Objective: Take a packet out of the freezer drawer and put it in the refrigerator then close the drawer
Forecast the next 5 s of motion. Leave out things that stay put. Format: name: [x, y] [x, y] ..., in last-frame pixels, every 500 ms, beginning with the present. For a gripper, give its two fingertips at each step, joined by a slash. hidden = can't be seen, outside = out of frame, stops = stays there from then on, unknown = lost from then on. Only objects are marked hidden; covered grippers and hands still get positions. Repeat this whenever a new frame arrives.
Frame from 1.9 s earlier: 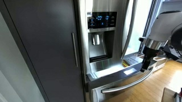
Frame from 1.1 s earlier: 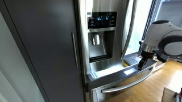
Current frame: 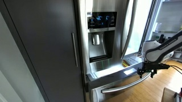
gripper: [151, 77]/[141, 78] [149, 80]/[139, 78] [148, 82]/[138, 79] [147, 81]/[137, 77] [147, 82]/[137, 77] [147, 82]/[138, 78] [150, 83]/[140, 79] [154, 83]/[144, 80] [160, 81]/[148, 80] [151, 71]/[141, 71] [146, 66]/[137, 66]

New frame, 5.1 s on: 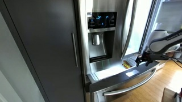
stainless steel freezer drawer: [122, 78] [122, 78] [122, 78] [122, 78] [123, 78] [123, 78] [124, 79] [126, 81] [126, 81] stops
yellow and red packet: [126, 65] [126, 65] [126, 65] [126, 65] [126, 66] [126, 66] [128, 67] [129, 69] [130, 69] stops
gripper: [146, 66]/[137, 66] [144, 64]/[136, 64] [142, 62]/[135, 63] [140, 63]/[134, 64] [140, 65]/[134, 66] [141, 66]/[136, 67] [144, 67]/[138, 69] [146, 67]/[140, 70] [149, 67]/[143, 70] [147, 64]/[141, 67] [145, 64]/[139, 66]

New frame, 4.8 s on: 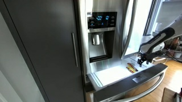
yellow and red packet: [131, 69] [131, 69] [131, 69] [131, 69] [131, 69] [131, 69] [131, 67] [131, 65] [131, 64] [131, 63] [131, 59]
gripper: [147, 64]/[141, 67] [142, 64]/[136, 66] [139, 65]/[134, 68] [138, 67]/[134, 70] [136, 69]/[133, 71] [134, 69]/[133, 70] [133, 68]/[133, 69] [133, 66]/[133, 66] [133, 64]/[133, 64] [133, 62]/[132, 62] [134, 58]/[134, 58]

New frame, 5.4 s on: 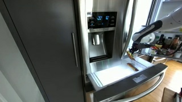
gripper: [132, 54]/[132, 54] [126, 49]/[125, 49] [122, 47]/[121, 46] [126, 47]/[122, 45] [134, 49]/[127, 48] [139, 54]/[133, 55] [145, 59]/[139, 62] [144, 61]/[138, 64] [142, 63]/[137, 65] [144, 63]/[139, 65] [152, 67]/[147, 68]

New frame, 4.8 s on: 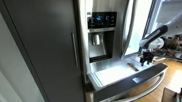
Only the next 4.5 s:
stainless steel freezer drawer: [127, 82] [127, 82] [127, 82] [126, 81] [123, 79] [120, 77] [117, 74] [115, 73] stops
gripper: [148, 65]/[143, 66] [157, 69]/[152, 70] [161, 73]/[156, 75] [159, 75]/[154, 77] [155, 73]/[150, 75] [147, 70]/[142, 72] [138, 65]/[134, 67] [141, 64]/[136, 67] [147, 63]/[142, 66] [151, 60]/[146, 61]

